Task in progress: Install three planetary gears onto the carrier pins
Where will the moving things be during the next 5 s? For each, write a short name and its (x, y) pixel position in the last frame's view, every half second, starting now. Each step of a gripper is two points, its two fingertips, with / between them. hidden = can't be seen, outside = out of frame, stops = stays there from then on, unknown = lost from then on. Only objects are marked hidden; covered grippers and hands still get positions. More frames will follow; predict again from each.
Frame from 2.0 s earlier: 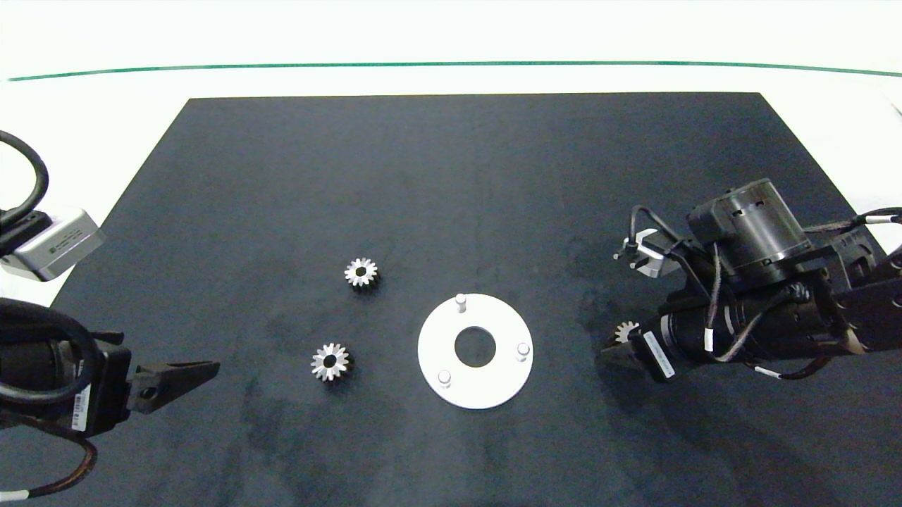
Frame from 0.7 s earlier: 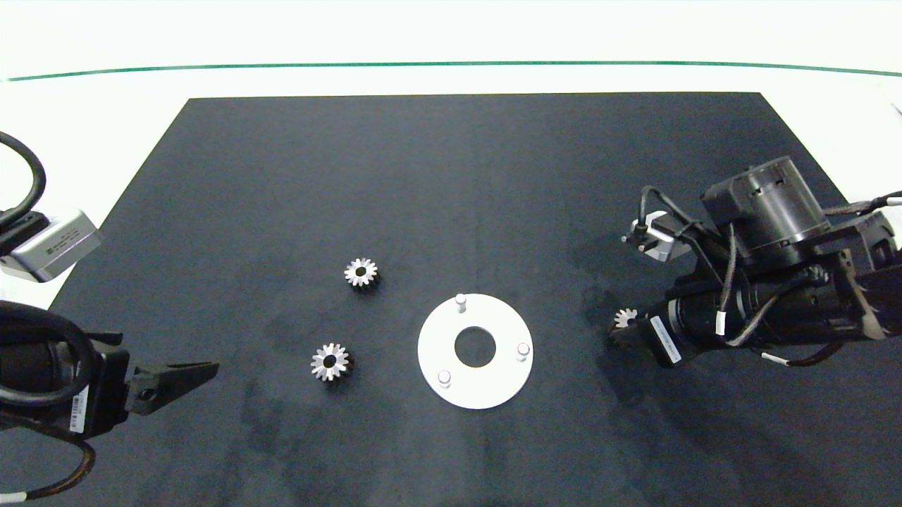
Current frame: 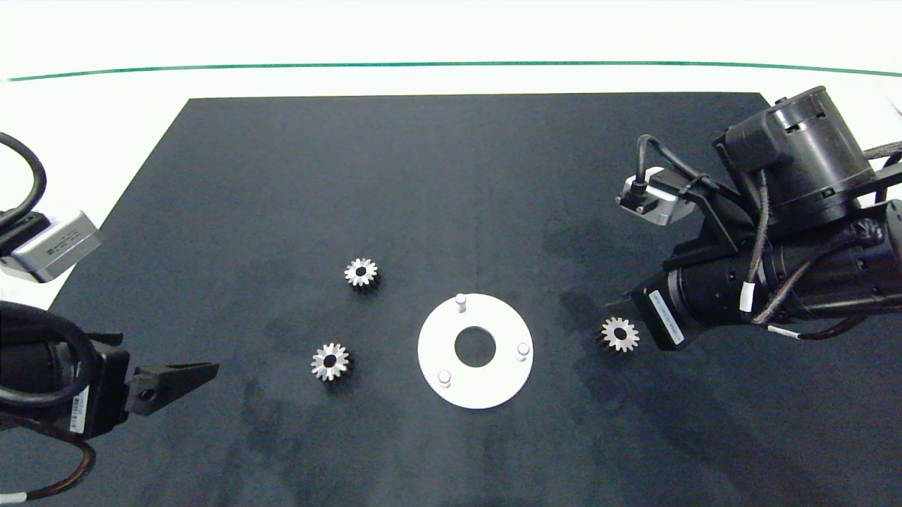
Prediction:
robot's right gripper: (609, 303)/(624, 292) (587, 320)/(648, 279) (592, 325)/(653, 285) (594, 345)/(655, 307) (592, 345)/(652, 312) (588, 341)/(642, 311) (591, 340)/(637, 315) (596, 337)/(633, 318) (600, 336)/(627, 321) (604, 333)/(622, 323) (603, 329)/(616, 321)

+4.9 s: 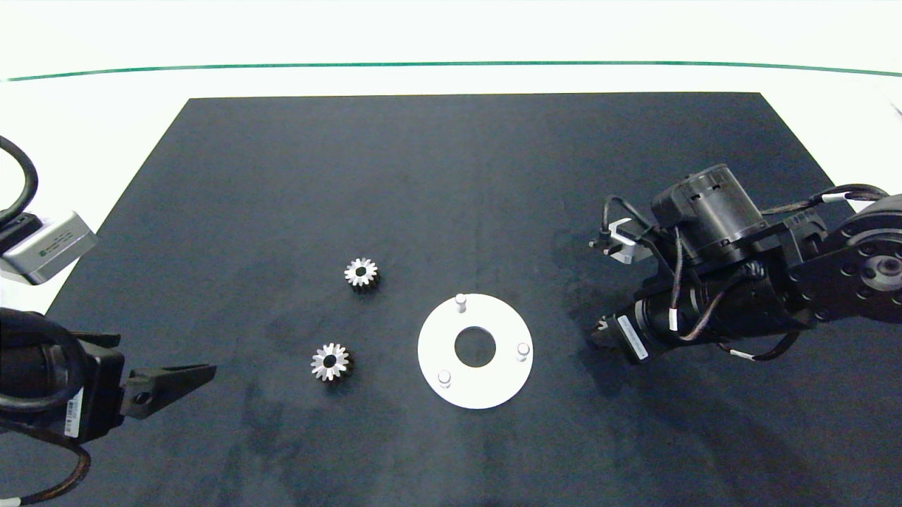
small silver gear: (613, 330) (605, 322) (595, 317) (585, 313) (559, 312) (538, 323) (532, 340) (530, 344) (527, 348) stops
robot's left gripper: (109, 336)/(205, 363) (115, 338)/(209, 368) (104, 333)/(200, 367) (93, 337)/(189, 381) stops
robot's right gripper: (603, 329)/(616, 321) (598, 320)/(611, 312) (579, 308)/(593, 300) (576, 302)/(590, 294) (552, 308)/(566, 298) (528, 316)/(541, 306) (527, 335)/(541, 323) (524, 332)/(537, 320) (518, 343)/(531, 330) (521, 340)/(535, 328) (515, 336)/(528, 324)

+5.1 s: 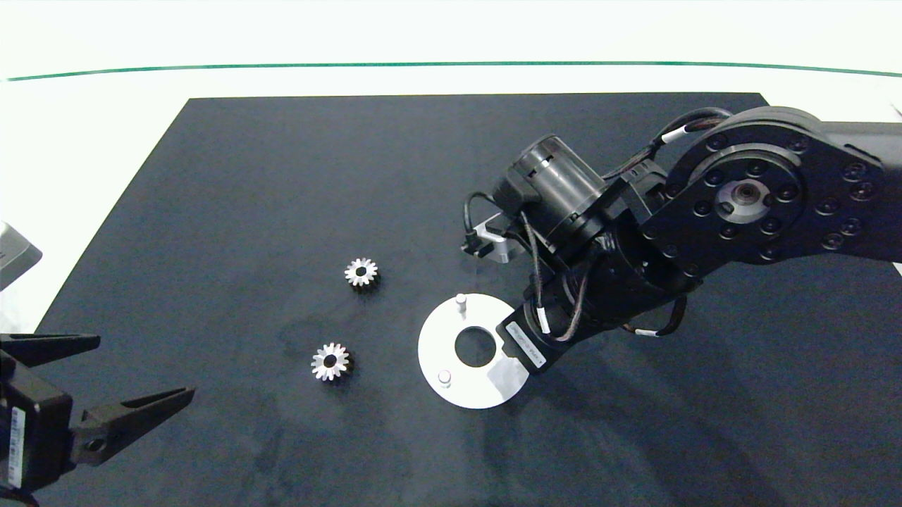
robot's left gripper: (88, 339)/(185, 384) (87, 339)/(184, 384) (87, 339)/(183, 384) (86, 339)/(183, 384) (86, 339)/(183, 383) (86, 339)/(183, 383) (87, 339)/(183, 384) (113, 312)/(208, 347) (161, 326)/(248, 372) (250, 314)/(330, 361) (302, 337)/(374, 382)
robot's right gripper: (513, 337)/(527, 325) (512, 341)/(525, 329) (511, 343)/(524, 331) (512, 343)/(526, 331) (514, 347)/(527, 335) (489, 372)/(548, 318) (491, 369)/(550, 316) (631, 307)/(707, 249) outside outside outside

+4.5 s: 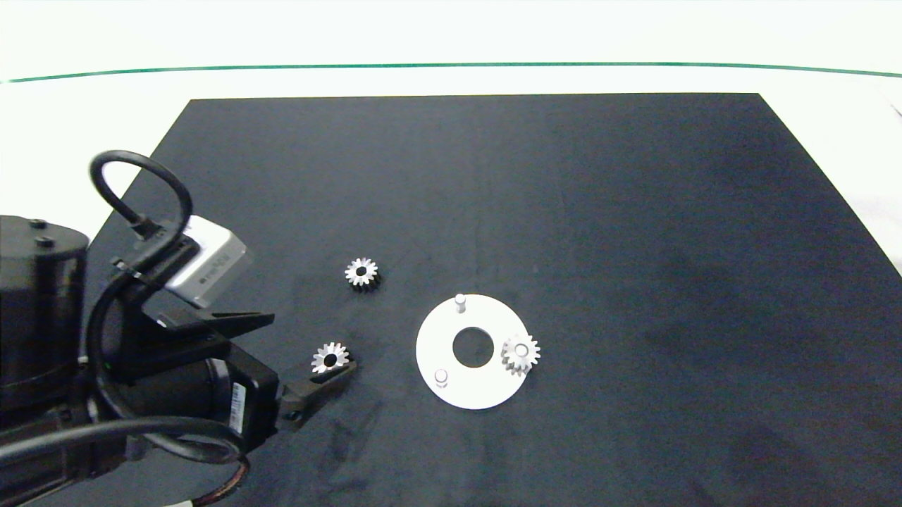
robot's left gripper: (255, 313)/(335, 360) (304, 337)/(376, 382) (319, 327)/(385, 372) (309, 327)/(374, 370) (300, 332)/(365, 375) (300, 340)/(364, 384) (315, 343)/(369, 381) (319, 348)/(364, 380) (325, 353)/(360, 378) (330, 356)/(355, 374) (334, 361)/(349, 372)

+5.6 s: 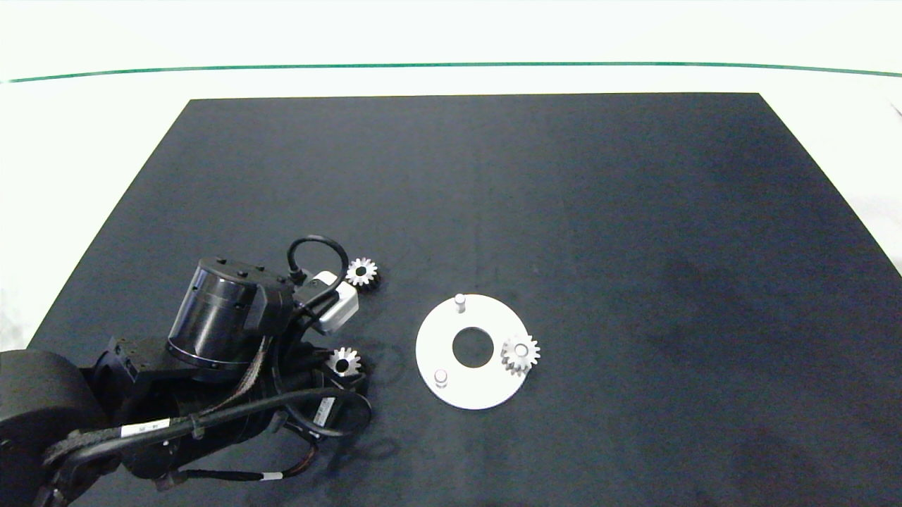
small silver gear: (345, 365) (339, 354) (367, 346) (408, 353) (425, 369) (440, 362) (440, 361) (433, 365) (436, 368) (441, 369) (444, 371)
robot's left gripper: (339, 364)/(344, 368) (334, 350)/(338, 353) (358, 338)/(362, 342) (403, 344)/(407, 349) (417, 361)/(420, 366) (437, 352)/(440, 357) (439, 354)/(443, 359) (429, 358)/(432, 362) (432, 360)/(436, 365) (436, 363)/(439, 368) (440, 362)/(444, 367)

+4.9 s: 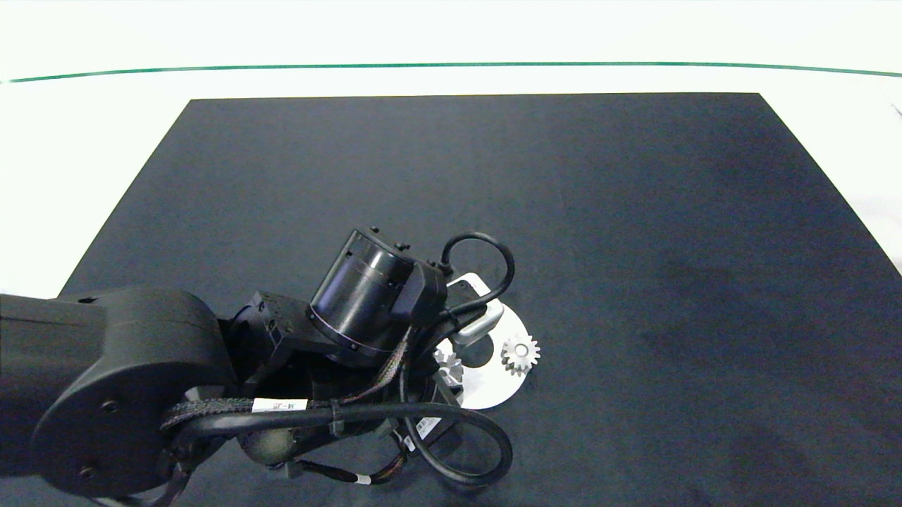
robot's left gripper: (439, 364)/(442, 368) (438, 362)/(441, 366) (433, 363)/(436, 368) (436, 365)/(439, 369) (435, 367)/(438, 372) (435, 367)/(438, 372) (413, 334)/(463, 411) (393, 280)/(454, 346) (316, 227)/(392, 253) (327, 236)/(397, 260) (332, 251)/(399, 276)

